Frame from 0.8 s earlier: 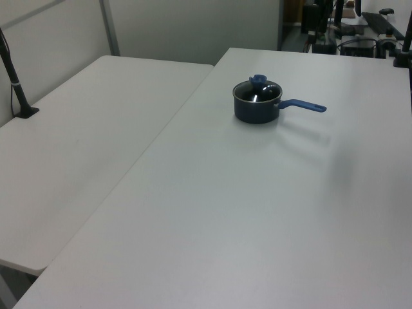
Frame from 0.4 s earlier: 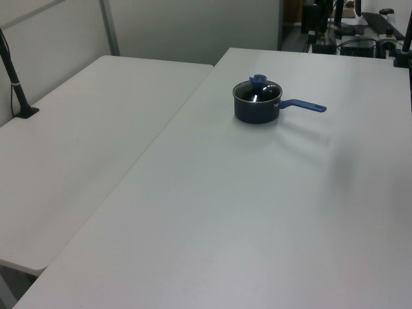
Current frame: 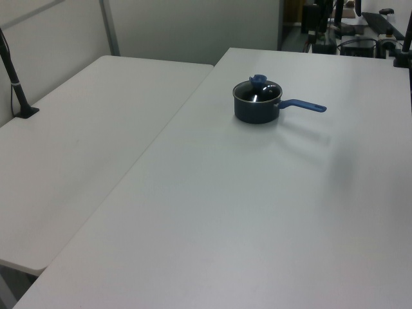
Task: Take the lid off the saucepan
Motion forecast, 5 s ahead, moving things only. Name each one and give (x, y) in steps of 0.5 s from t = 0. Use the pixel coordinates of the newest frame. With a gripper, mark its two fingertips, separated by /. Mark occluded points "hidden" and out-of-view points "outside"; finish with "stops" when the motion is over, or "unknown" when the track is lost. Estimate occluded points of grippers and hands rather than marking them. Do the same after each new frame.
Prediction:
glass lid with blue knob: (257, 89) (257, 89) (257, 89) (257, 89) (257, 89) (258, 89) (259, 88) (258, 82) (261, 79) (281, 105) (320, 142)
gripper: (322, 32)/(312, 43) (324, 30)/(313, 40) (290, 42)/(274, 51) (272, 72)/(253, 79) (272, 78)/(253, 86) (266, 77)/(250, 82) (265, 77)/(251, 81) (264, 70)/(249, 74) (267, 65)/(253, 70) (280, 86)/(268, 95) (315, 125)/(308, 139)

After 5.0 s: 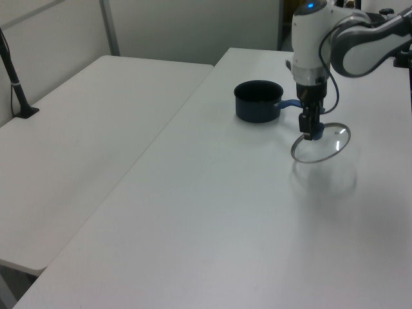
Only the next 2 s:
glass lid with blue knob: (321, 142) (316, 152) (313, 159) stops
gripper: (315, 125)/(308, 139) (319, 137)/(315, 151) (319, 128)/(312, 147) (309, 82)/(297, 97) (316, 30)/(300, 41)

